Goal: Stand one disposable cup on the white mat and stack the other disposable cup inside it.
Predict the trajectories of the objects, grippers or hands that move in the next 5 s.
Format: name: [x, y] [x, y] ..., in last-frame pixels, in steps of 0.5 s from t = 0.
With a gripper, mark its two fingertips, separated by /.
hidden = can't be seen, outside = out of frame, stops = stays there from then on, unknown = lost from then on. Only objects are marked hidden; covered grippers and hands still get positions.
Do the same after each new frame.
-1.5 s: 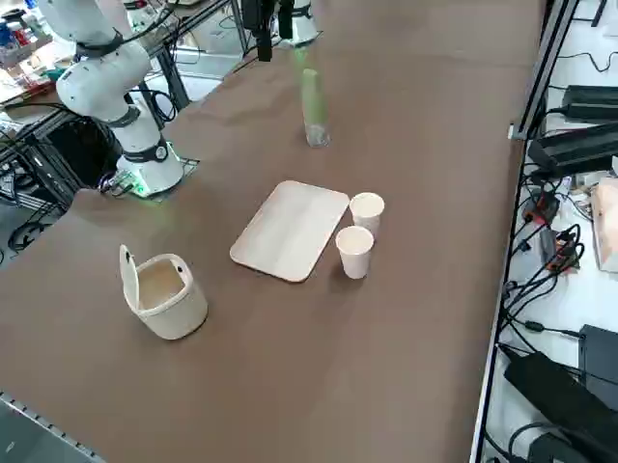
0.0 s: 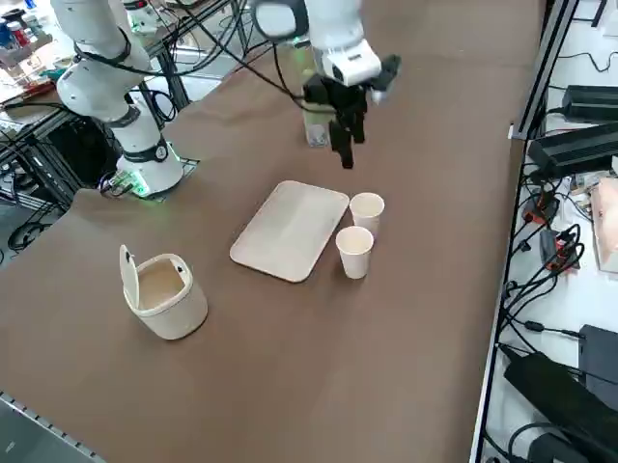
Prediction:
white paper cup: [367, 215] [367, 215] [367, 215] [367, 213] [366, 209] [332, 195] [311, 191] [301, 200] stops
gripper: [348, 168]/[360, 144] [368, 198]/[377, 175] [366, 207]/[373, 186] [365, 211]/[368, 202] [368, 200]/[368, 199] [340, 178]/[340, 178] [311, 183]/[311, 182] [306, 189]/[308, 186] [305, 190]/[318, 172] [322, 161]/[339, 139] [348, 206]/[362, 183]

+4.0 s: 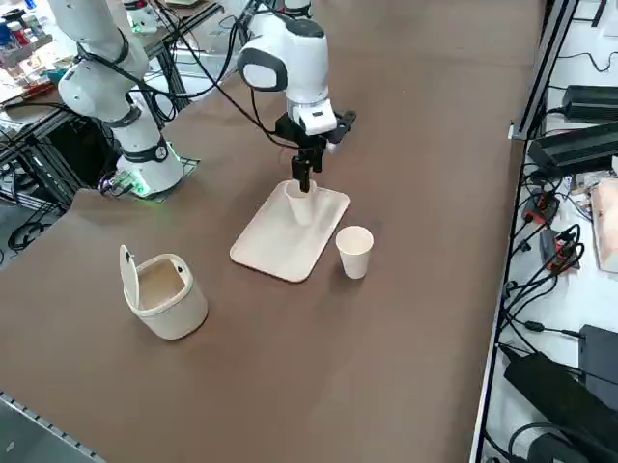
white paper cup: [354, 252] [354, 252] [354, 252] [354, 252] [354, 252] [342, 234] [325, 210] [313, 191] [302, 175] [295, 166] [298, 180]
gripper: [305, 190]/[318, 172] [322, 161]/[339, 139] [348, 206]/[362, 183] [353, 234]/[363, 212] [350, 243]/[359, 225] [354, 240]/[356, 237] [335, 207]/[335, 207] [314, 149]/[314, 148] [302, 143]/[302, 142] [299, 155]/[300, 155] [298, 160]/[301, 157]

